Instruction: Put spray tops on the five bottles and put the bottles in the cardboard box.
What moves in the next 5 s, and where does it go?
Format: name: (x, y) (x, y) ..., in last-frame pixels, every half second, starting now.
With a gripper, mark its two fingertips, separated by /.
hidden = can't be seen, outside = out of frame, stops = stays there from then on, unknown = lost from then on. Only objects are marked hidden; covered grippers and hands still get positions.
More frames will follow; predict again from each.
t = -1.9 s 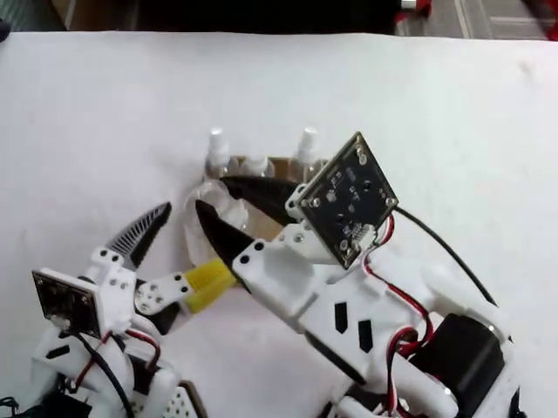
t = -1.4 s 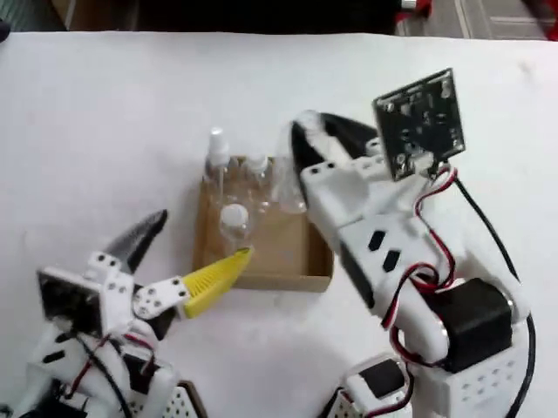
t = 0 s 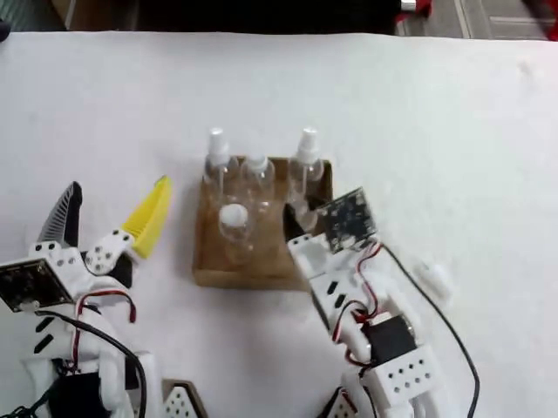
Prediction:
right gripper: (287, 204)/(308, 197) (277, 206)/(296, 198) (282, 209)/(303, 199) (296, 200)/(331, 188) (368, 176)/(410, 165) (440, 238)/(480, 229) (422, 275)/(456, 269) (424, 278)/(457, 275) (433, 275)/(462, 274) (443, 271)/(468, 273) (450, 275)/(473, 272)

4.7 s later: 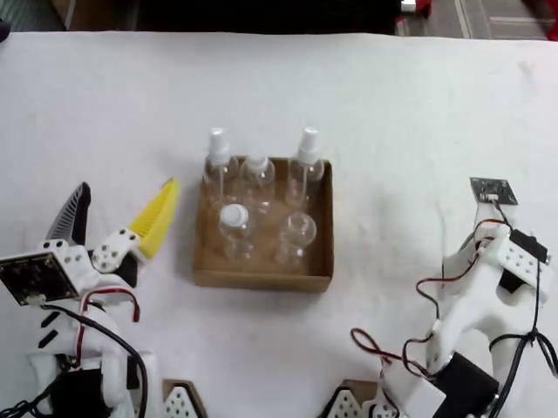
white spray top: hidden hidden hidden (447, 282) hidden hidden hidden hidden (391, 235) hidden hidden
right gripper: (446, 270)/(470, 273) (453, 278)/(475, 272) (459, 285)/(479, 271) (462, 288)/(481, 270) (461, 282)/(480, 266) (439, 271)/(458, 255) (416, 261)/(437, 244) (394, 250)/(416, 233) (401, 225)/(425, 206) (399, 208)/(427, 195) (391, 209)/(417, 195)

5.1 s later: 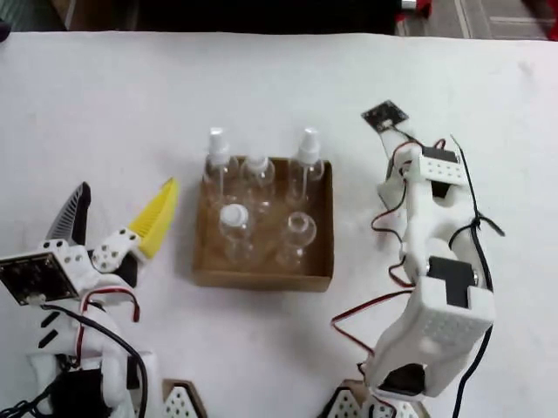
right gripper: (389, 210)/(414, 195) (419, 236)/(440, 218) (457, 243)/(476, 223) (482, 265)/(495, 240) (466, 274)/(476, 248) (444, 250)/(454, 227) (431, 218)/(439, 196) (423, 197)/(430, 178) (422, 194)/(427, 178) (422, 191)/(425, 178) (434, 170)/(437, 158)

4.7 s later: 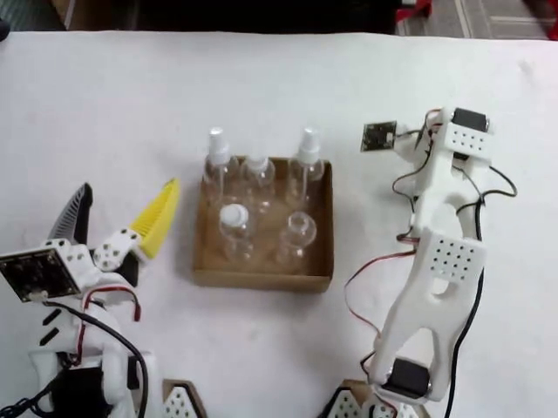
white spray top: hidden hidden hidden (369, 57) (250, 146) (175, 188) (149, 184) (122, 180) (108, 215) (153, 195) (185, 148)
left gripper: (88, 183)/(177, 179) (88, 183)/(177, 179) (109, 194)/(198, 204) (144, 214)/(232, 247) (159, 225)/(245, 278) (162, 227)/(243, 287) (154, 230)/(234, 284) (146, 233)/(224, 281) (139, 233)/(189, 251) (154, 228)/(173, 233) (165, 222)/(176, 225)
right gripper: (422, 190)/(424, 179) (442, 156)/(446, 144) (415, 118)/(430, 108) (356, 75)/(389, 69) (229, 150)/(260, 129) (156, 198)/(183, 170) (132, 193)/(156, 167) (108, 188)/(130, 164) (96, 228)/(119, 199) (129, 199)/(153, 177) (157, 148)/(188, 130)

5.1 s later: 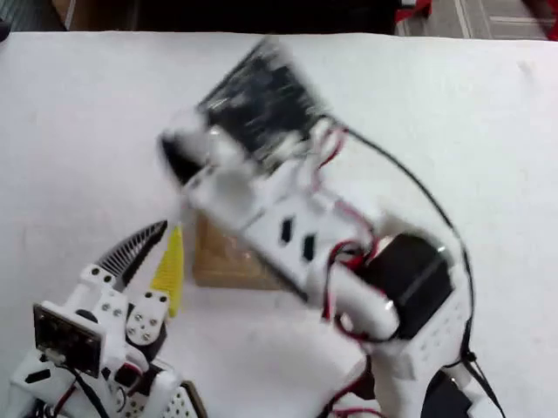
white spray top: (191, 138) (350, 94) (326, 117) (310, 135) (307, 145) (303, 155) (293, 164) (290, 178) (296, 199) (295, 202) (300, 206)
left gripper: (167, 220)/(178, 224) (169, 223)/(228, 253) (120, 194)/(177, 202) (91, 177)/(147, 171) stops
right gripper: (162, 137)/(195, 119) (322, 83)/(366, 71) (303, 118)/(338, 108) (291, 143)/(320, 133) (287, 153)/(318, 141) (284, 163)/(316, 150) (276, 171)/(304, 159) (274, 183)/(302, 171) (280, 202)/(307, 191) (279, 205)/(305, 193) (283, 199)/(321, 186)

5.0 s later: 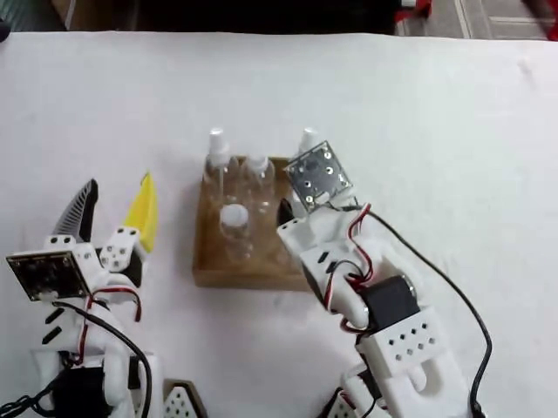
left gripper: (94, 179)/(149, 172) (83, 181)/(137, 170) (59, 179)/(66, 179) (86, 193)/(93, 193) (112, 207)/(118, 207) (131, 221)/(138, 221) (150, 235)/(157, 235) (156, 252)/(162, 252) (161, 269)/(168, 269) (165, 282)/(171, 282) (160, 282)/(166, 282)
right gripper: (283, 199)/(321, 186) (351, 179)/(410, 157) (470, 172)/(494, 171) (445, 178)/(461, 177) (418, 186)/(428, 186) (383, 201)/(392, 200) (348, 216)/(357, 214) (352, 235)/(361, 234) (357, 254)/(365, 253) (360, 271)/(369, 270) (359, 280)/(368, 280)

